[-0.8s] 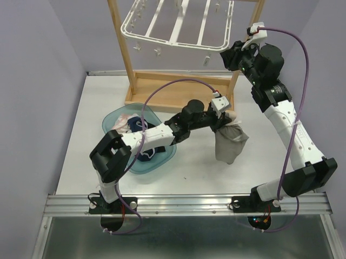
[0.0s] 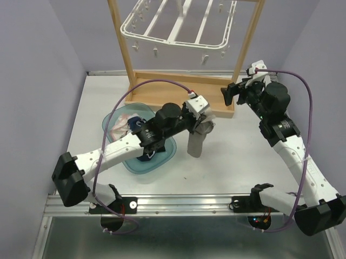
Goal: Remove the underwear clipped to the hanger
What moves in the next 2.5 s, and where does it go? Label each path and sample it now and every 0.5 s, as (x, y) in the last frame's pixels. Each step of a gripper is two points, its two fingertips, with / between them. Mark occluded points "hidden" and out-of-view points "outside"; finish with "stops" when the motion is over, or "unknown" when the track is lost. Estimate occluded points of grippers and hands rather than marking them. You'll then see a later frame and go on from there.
grey-beige underwear: (199, 135) (147, 129) (147, 139) (149, 146) stops
robot's left gripper: (205, 116)/(205, 116) (158, 120)/(158, 120) (153, 139)/(159, 152) (150, 134)/(162, 150) (129, 107)/(151, 115) (107, 111)/(127, 107)
robot's right gripper: (222, 87)/(242, 79) (224, 116)/(242, 109) (226, 114)/(244, 107) (228, 113)/(247, 106) (236, 110)/(256, 106) (249, 104)/(270, 105)

